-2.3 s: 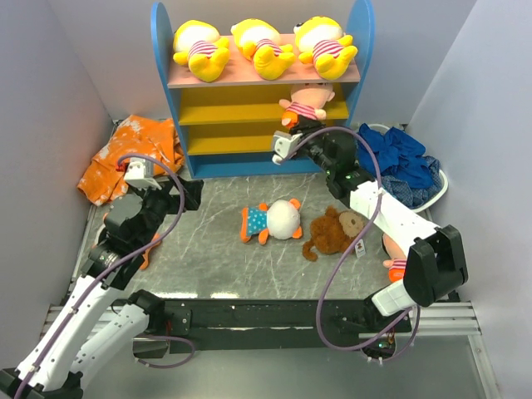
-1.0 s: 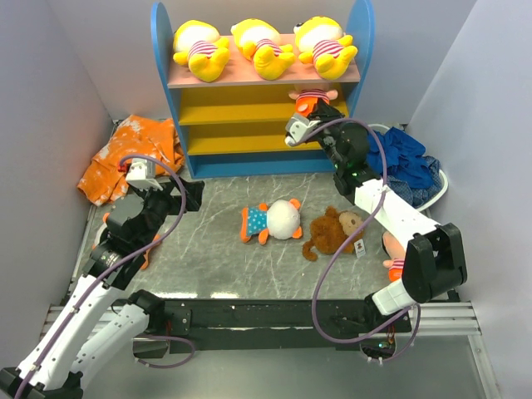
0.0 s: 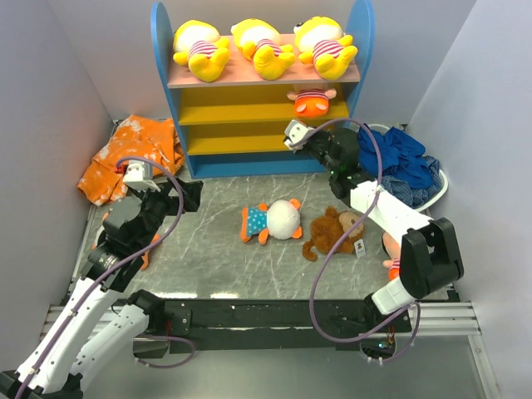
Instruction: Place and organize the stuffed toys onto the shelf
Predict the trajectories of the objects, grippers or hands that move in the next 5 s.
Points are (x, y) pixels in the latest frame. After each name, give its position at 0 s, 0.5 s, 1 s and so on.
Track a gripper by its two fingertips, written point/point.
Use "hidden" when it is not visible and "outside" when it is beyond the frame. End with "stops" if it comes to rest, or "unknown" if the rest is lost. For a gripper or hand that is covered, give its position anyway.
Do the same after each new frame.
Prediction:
boy doll with striped shirt and orange shorts: (402, 257) (402, 257) (402, 257) (402, 257) (402, 257) (402, 257) (402, 256) (403, 247) (368, 206) (298, 191) (260, 186)
robot's left gripper: (172, 182)/(200, 181) (173, 182)/(201, 181) (173, 182)/(201, 180) (166, 208)/(188, 190) (166, 227)/(185, 204) (177, 195)/(205, 188) (175, 196)/(204, 192) (174, 195)/(202, 191) (181, 191)/(208, 189) (202, 189)/(223, 186) (208, 186)/(227, 184)
robot's right gripper: (300, 124)/(300, 124) (310, 115)/(310, 115) (312, 117)/(313, 116) (324, 146)/(333, 145) (366, 195)/(375, 206) (403, 244)/(406, 260) (405, 262)/(406, 276) (408, 258)/(408, 258) (377, 214)/(377, 214) (305, 205)/(305, 205) (272, 202)/(272, 202)

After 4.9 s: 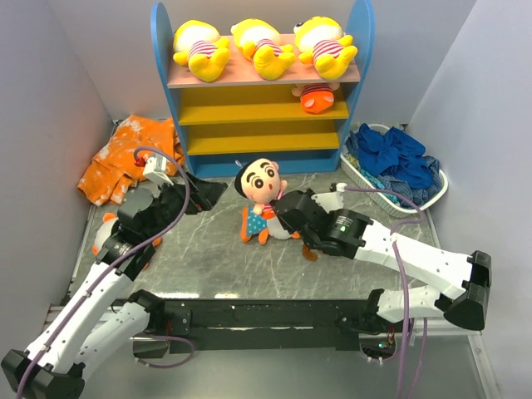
boy doll with striped shirt and orange shorts: (262, 186) (244, 182) (243, 188) (249, 197) (251, 207) (250, 200) (246, 164) (236, 118) (223, 107) (219, 95) (219, 93)
robot's left gripper: (206, 186)/(225, 184) (216, 184)/(234, 185) (229, 187)/(229, 187) (237, 195)/(237, 195) (236, 204)/(236, 204) (234, 202)/(234, 202) (193, 161)/(214, 151) (120, 173)/(149, 160) (118, 187)/(146, 172) stops
robot's right gripper: (274, 203)/(274, 203) (256, 198)/(256, 198) (248, 204)/(260, 209) (264, 236)/(276, 213) (258, 252)/(262, 227) (259, 237)/(260, 232) (257, 183)/(257, 183) (236, 146)/(236, 146) (224, 129)/(224, 129) (216, 113)/(216, 111) (212, 109)/(212, 102)

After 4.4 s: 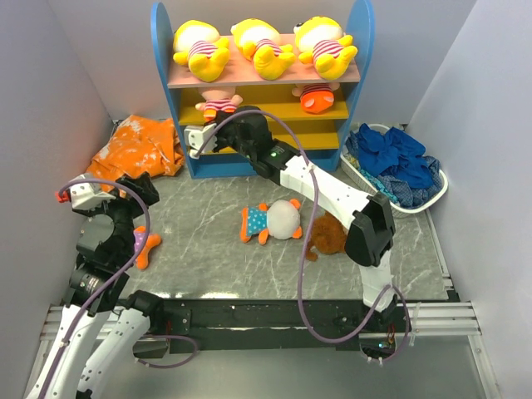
orange plush with blue dotted shirt: (272, 221) (272, 221) (272, 221) (272, 221) (272, 221) (272, 221) (273, 220) (248, 222) (259, 226) (258, 231) (257, 231)
robot's left gripper: (117, 187)/(145, 172) (117, 188)/(146, 173) (117, 188)/(146, 173) (124, 194)/(148, 174) (144, 231)/(160, 204) (151, 232)/(165, 206) (169, 224)/(187, 205) (185, 212)/(205, 200) (179, 202)/(202, 192) (184, 202)/(206, 193) (170, 185)/(198, 178)
robot's right gripper: (217, 114)/(217, 113) (212, 109)/(212, 104) (211, 113)/(210, 101) (220, 126)/(223, 107) (220, 198)/(234, 185) (239, 218)/(256, 212) (249, 216)/(249, 216) (243, 210)/(243, 210) (279, 225)/(279, 225) (279, 242)/(284, 244) (237, 246)/(245, 245)

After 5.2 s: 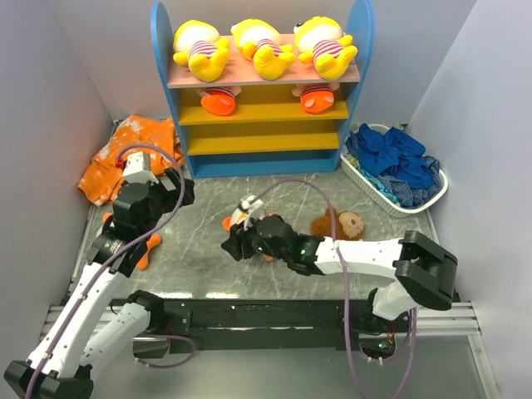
orange plush with blue dotted shirt: (257, 231) (257, 231) (257, 231) (256, 230) (254, 222) (269, 187) (297, 150) (311, 135) (313, 127) stops
robot's left gripper: (163, 188)/(191, 181) (154, 188)/(183, 180) (154, 188)/(183, 180) (154, 188)/(183, 181) (155, 189)/(183, 181) (153, 189)/(182, 181) (152, 189)/(181, 180) (152, 189)/(181, 181) (151, 189)/(180, 181) (151, 189)/(180, 181) (147, 191)/(175, 179)
robot's right gripper: (222, 245)/(232, 238) (263, 248)/(260, 229) (273, 248)/(267, 231) (280, 251)/(273, 236) (268, 236)/(268, 236) (275, 195)/(275, 195) (306, 166)/(306, 166) (314, 144)/(314, 143) (315, 142)/(316, 139) (312, 141)/(314, 135) (309, 146)/(313, 134)

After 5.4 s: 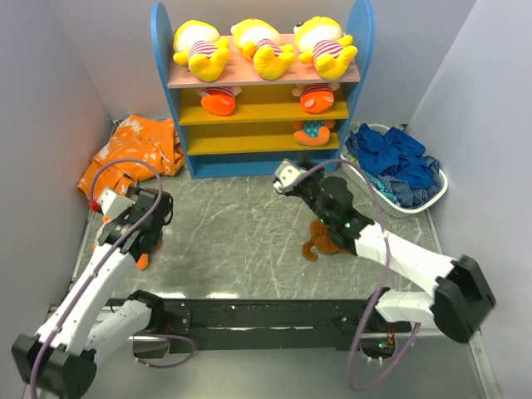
orange plush with purple dotted shirt: (125, 241) (129, 238) (142, 228) (198, 182) (216, 179) (214, 181) (225, 174) (235, 167) (233, 159) (228, 143) (225, 132)
robot's left gripper: (143, 233)/(158, 205) (132, 250)/(140, 221) (153, 233)/(153, 233) (203, 206)/(203, 206) (211, 208)/(211, 208) (211, 210)/(211, 210) (208, 204)/(208, 191) (151, 188)/(173, 174) (132, 196)/(158, 180) stops
robot's right gripper: (286, 169)/(298, 154) (280, 197)/(295, 183) (273, 204)/(288, 192) (251, 214)/(264, 203) (224, 231)/(236, 213) (215, 216)/(228, 200) (224, 196)/(224, 196) (243, 179)/(243, 179) (236, 177)/(236, 177) (227, 160)/(227, 159) (224, 145)/(224, 142)

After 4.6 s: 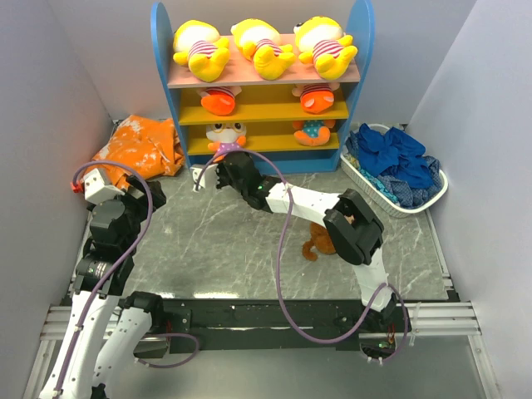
orange plush with purple dotted shirt: (227, 140) (224, 130) (222, 128) stops
brown plush monkey: (335, 232) (335, 232) (335, 232) (335, 232) (335, 232) (335, 232) (335, 232) (335, 231) (329, 226) (286, 209) (269, 189)
robot's right gripper: (228, 157)/(228, 156) (225, 146)/(225, 142) (225, 148)/(224, 137) (231, 163)/(232, 145) (240, 181)/(255, 168) (302, 213)/(318, 207) (315, 229)/(333, 225) (318, 240)/(333, 235) (327, 232)/(327, 232) (281, 220)/(281, 220) (269, 193)/(269, 193)

